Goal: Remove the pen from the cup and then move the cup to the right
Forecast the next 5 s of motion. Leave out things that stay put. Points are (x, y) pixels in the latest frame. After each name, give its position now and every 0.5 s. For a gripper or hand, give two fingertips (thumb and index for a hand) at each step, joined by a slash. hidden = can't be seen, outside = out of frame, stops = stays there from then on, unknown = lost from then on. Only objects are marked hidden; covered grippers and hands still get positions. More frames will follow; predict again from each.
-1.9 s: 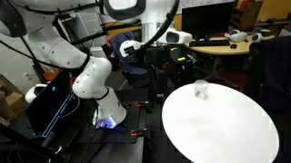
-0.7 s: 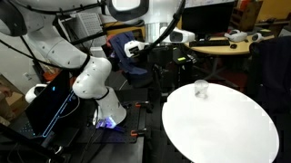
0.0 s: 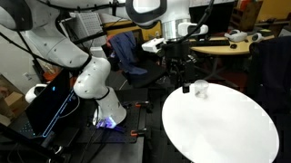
human hand: (8, 92)/(6, 96) (7, 90)/(5, 94) (18, 81)/(16, 86) (17, 83)/(15, 88) (17, 83)/(15, 88) (18, 82)/(15, 87) (18, 83)/(16, 88) (17, 86)/(15, 91) (17, 87)/(14, 92) stops
gripper: (187, 92)/(175, 84) (193, 83)/(181, 78) (191, 74)/(182, 70) (193, 70)/(186, 64) (203, 69)/(198, 63) (209, 73)/(208, 67) (212, 75)/(211, 69) (212, 75)/(211, 69) (214, 75)/(213, 69) (216, 75)/(214, 68) (212, 75)/(210, 68)

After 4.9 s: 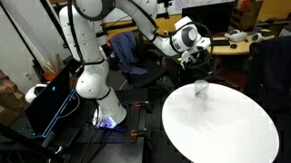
gripper: (213, 75)/(211, 68) (205, 76)/(204, 69) (200, 79)/(200, 72) (200, 82)/(199, 76) (201, 84)/(201, 77) (203, 85)/(202, 79) (203, 85)/(202, 80) (202, 86)/(202, 81) (203, 87)/(203, 83) (204, 88)/(204, 84) (206, 89)/(206, 85)

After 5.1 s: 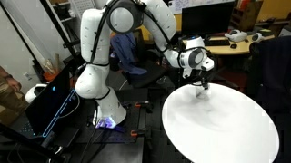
white pen with black cap: (202, 91) (202, 90) (203, 87) (207, 82) (209, 80) (211, 86) (212, 92) (210, 95) (206, 95) (205, 102) (206, 115)
gripper: (207, 89)/(206, 86) (207, 87)/(207, 86) (207, 83)/(207, 82) (210, 78)/(210, 77) (212, 75)/(212, 74) (214, 78)/(214, 77) (216, 89)/(217, 88) (214, 92)/(215, 90) (209, 94)/(209, 92) (209, 95)/(210, 93) (209, 98)/(212, 89)

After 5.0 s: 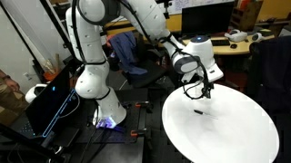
gripper: (209, 98)/(212, 89) (210, 95)/(212, 84) (209, 87)/(209, 77) (204, 84)/(203, 75) (201, 87)/(200, 77) (201, 89)/(201, 80) (201, 93)/(201, 83) (201, 94)/(202, 85) (202, 97)/(203, 87) (204, 96)/(204, 91) (206, 93)/(206, 92)

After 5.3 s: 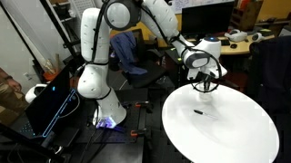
clear plastic cup: (205, 89) (208, 87) (214, 85) (221, 92) (226, 102) (235, 112) (244, 112) (243, 115) (234, 120) (229, 128) (227, 134)
human hand: (21, 87)/(19, 92) (21, 87)/(19, 92) (21, 87)/(19, 92) (20, 87)/(17, 92) (15, 89)/(13, 93) (10, 92)/(7, 96) (5, 95)/(2, 99) stops
gripper: (206, 92)/(206, 92) (209, 88)/(209, 88) (215, 87)/(215, 86) (219, 93)/(219, 92) (221, 106)/(222, 105) (229, 115)/(229, 115) (238, 116)/(239, 115) (239, 120)/(239, 119) (232, 128)/(232, 128) (227, 137)/(227, 136) (226, 142)/(226, 141)

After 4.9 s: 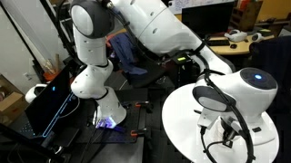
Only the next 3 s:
gripper: (225, 141)/(226, 140) (227, 144)/(227, 143) (230, 150)/(232, 140) (236, 152)/(237, 132) (252, 130)/(247, 111) (254, 102)/(245, 87) (250, 93)/(239, 80)

